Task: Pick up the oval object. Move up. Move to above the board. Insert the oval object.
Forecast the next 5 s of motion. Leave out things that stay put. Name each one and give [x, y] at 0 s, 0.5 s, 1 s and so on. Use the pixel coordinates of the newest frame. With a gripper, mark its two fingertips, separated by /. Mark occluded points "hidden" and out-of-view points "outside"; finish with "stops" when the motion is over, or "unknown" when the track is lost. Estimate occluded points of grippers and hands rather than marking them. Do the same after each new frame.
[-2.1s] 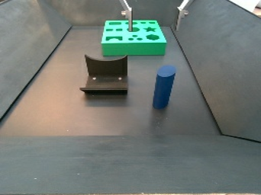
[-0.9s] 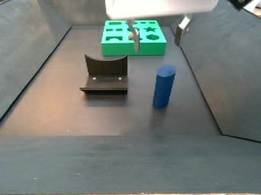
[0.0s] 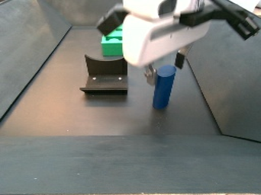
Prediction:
blue oval peg: [164, 87] [164, 87] [165, 86] [165, 86] [167, 80] [172, 63] [188, 41] [200, 21] [202, 9] [189, 0] hidden
gripper: [153, 82]/[177, 68] [156, 92]/[175, 75] [161, 87]/[170, 79] [161, 87]/[169, 79] [163, 79]/[171, 71] [169, 65]/[178, 57] [184, 41]/[193, 34] [205, 5]/outside outside outside outside

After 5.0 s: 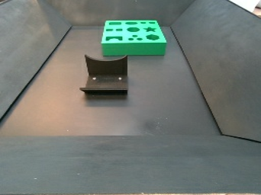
blue oval peg: hidden hidden hidden hidden hidden hidden hidden [133, 2] [133, 4] [132, 7] [130, 10]
gripper: outside outside outside outside outside outside outside outside outside outside [127, 4]/[136, 3]

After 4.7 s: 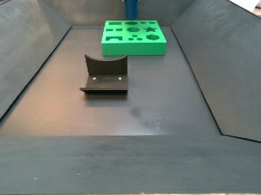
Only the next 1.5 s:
blue oval peg: [131, 8] [130, 11] [128, 14] [127, 16]
gripper: outside [127, 6]/[136, 5] [125, 10]/[133, 9] [123, 17]/[131, 16]

